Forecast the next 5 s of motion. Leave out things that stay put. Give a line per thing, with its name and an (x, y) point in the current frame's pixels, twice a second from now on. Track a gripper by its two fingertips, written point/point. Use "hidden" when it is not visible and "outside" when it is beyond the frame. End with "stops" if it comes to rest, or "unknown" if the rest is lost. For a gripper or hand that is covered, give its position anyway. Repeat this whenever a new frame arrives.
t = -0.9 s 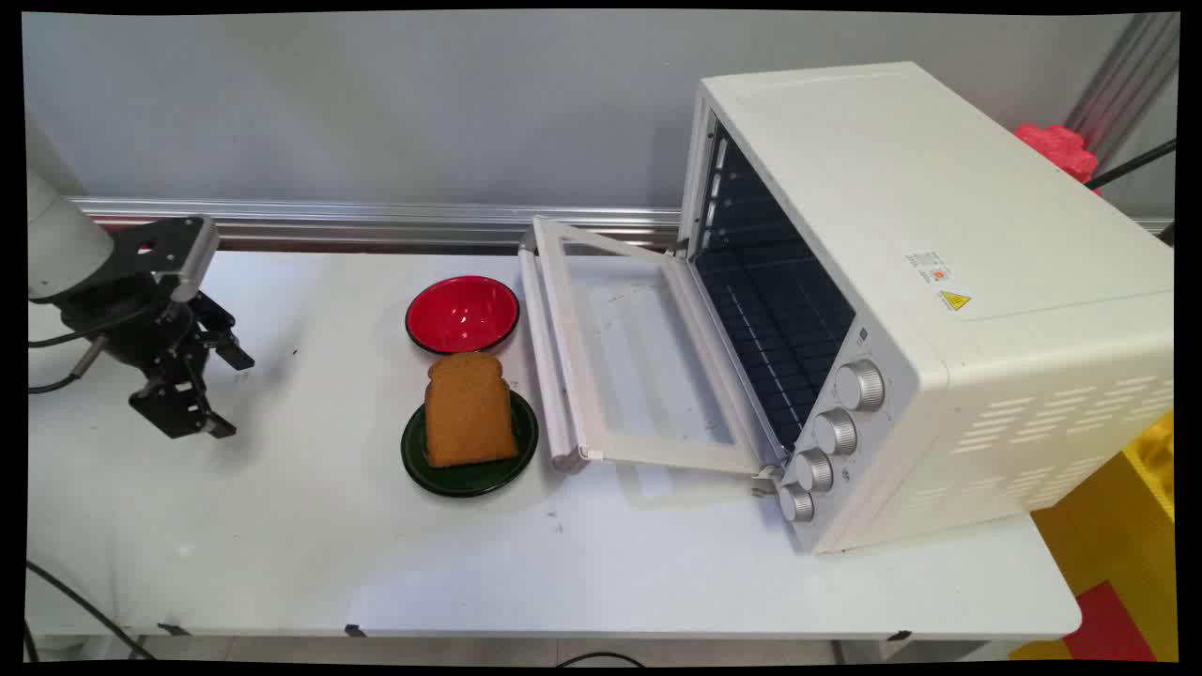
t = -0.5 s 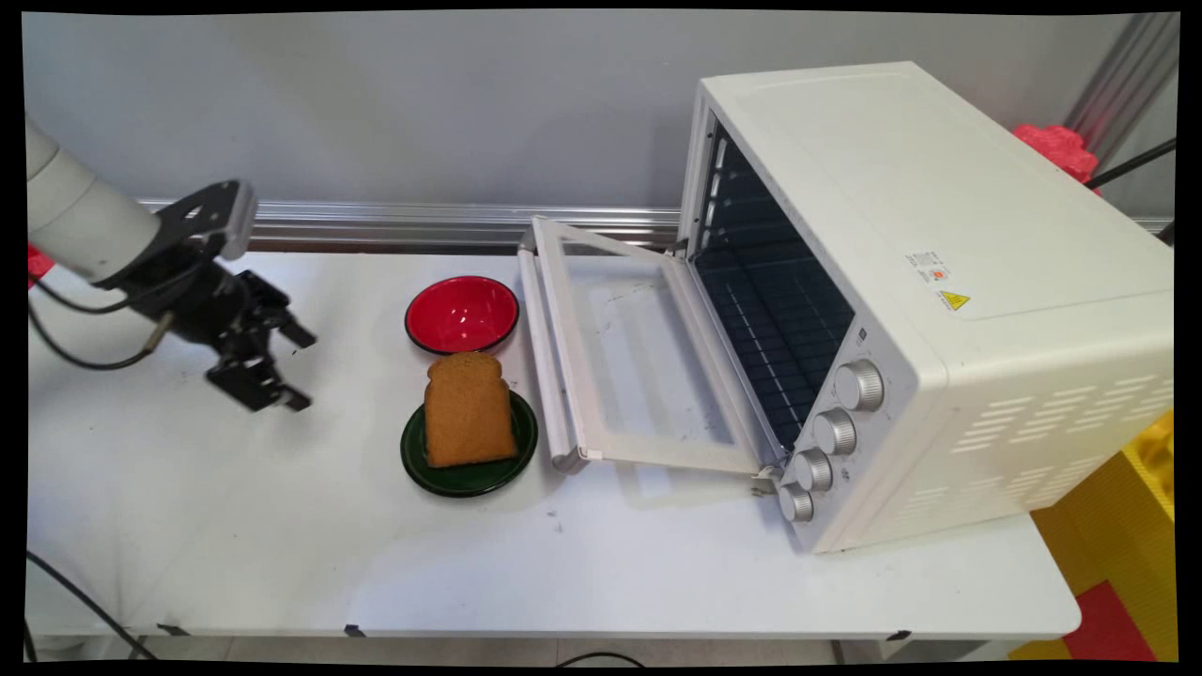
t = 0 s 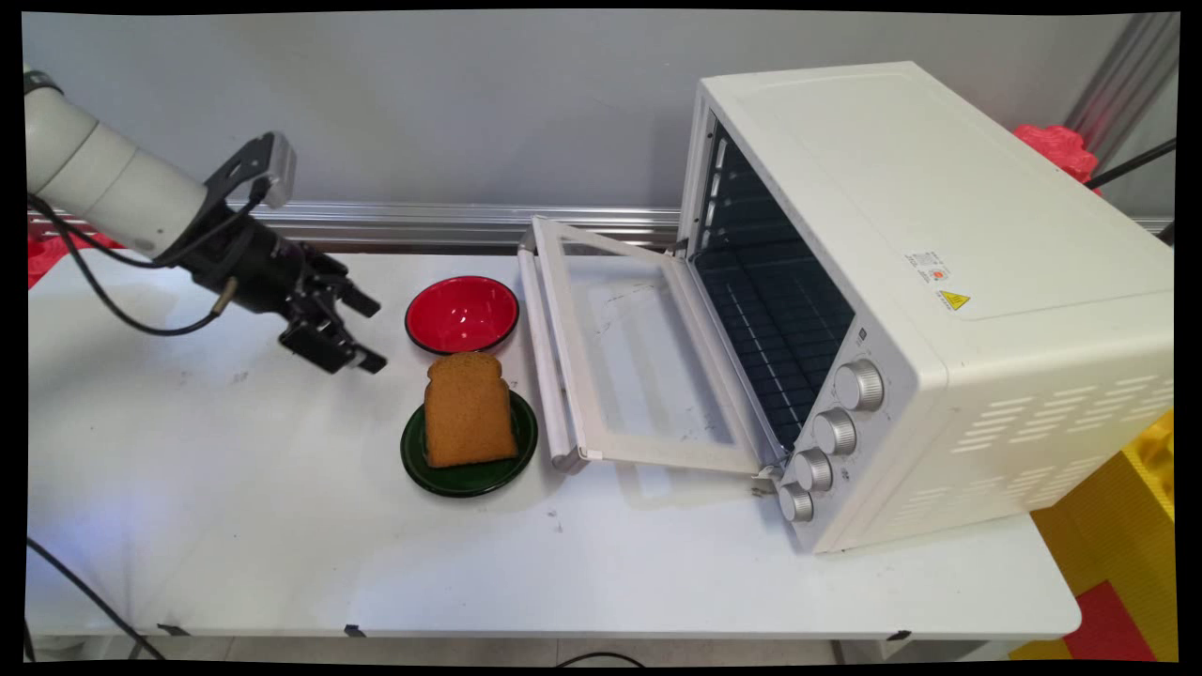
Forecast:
black robot gripper: (381, 364)/(376, 308) (406, 345)/(398, 290) (422, 331)/(417, 298) (435, 320)/(434, 307) (458, 319)/(458, 311) (484, 326)/(484, 318) (508, 335)/(508, 328) (525, 344)/(525, 336) (533, 347)/(533, 339) (540, 343)/(540, 335) (549, 329)/(549, 321)

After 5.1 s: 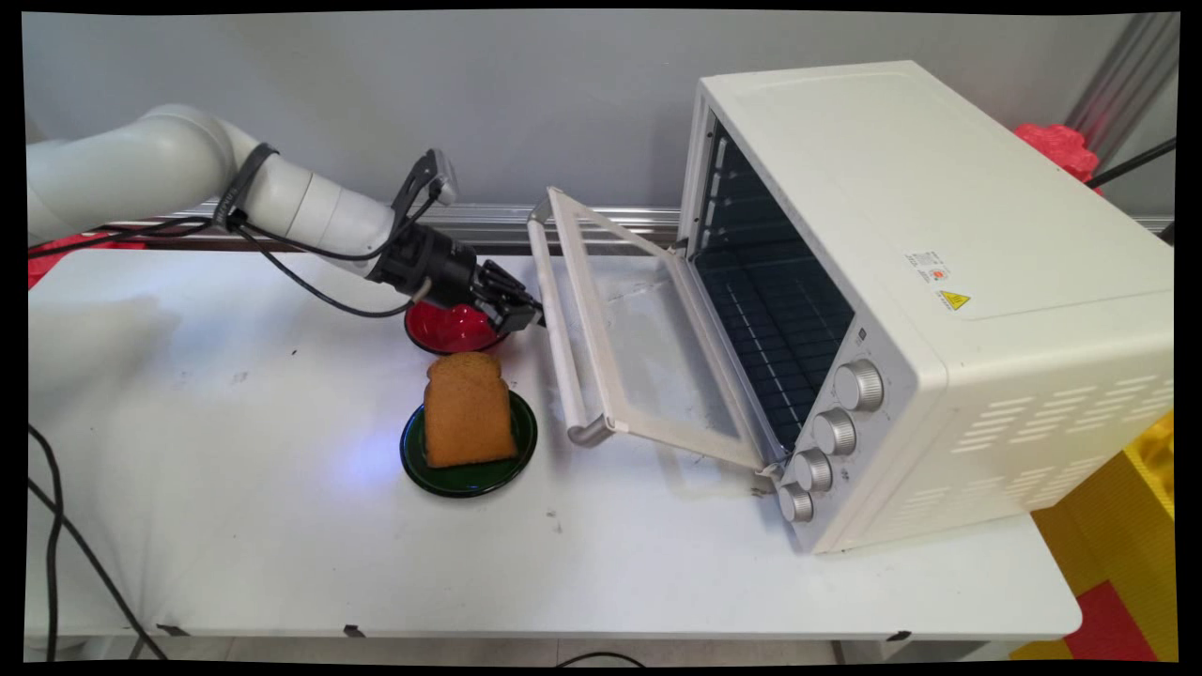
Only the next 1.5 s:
white oven door with glass: (642, 332) (651, 324) (661, 315) (673, 305)
black robot gripper: (550, 327)/(550, 319) (563, 311)/(563, 303) (581, 299)/(581, 292) (608, 286)/(608, 279)

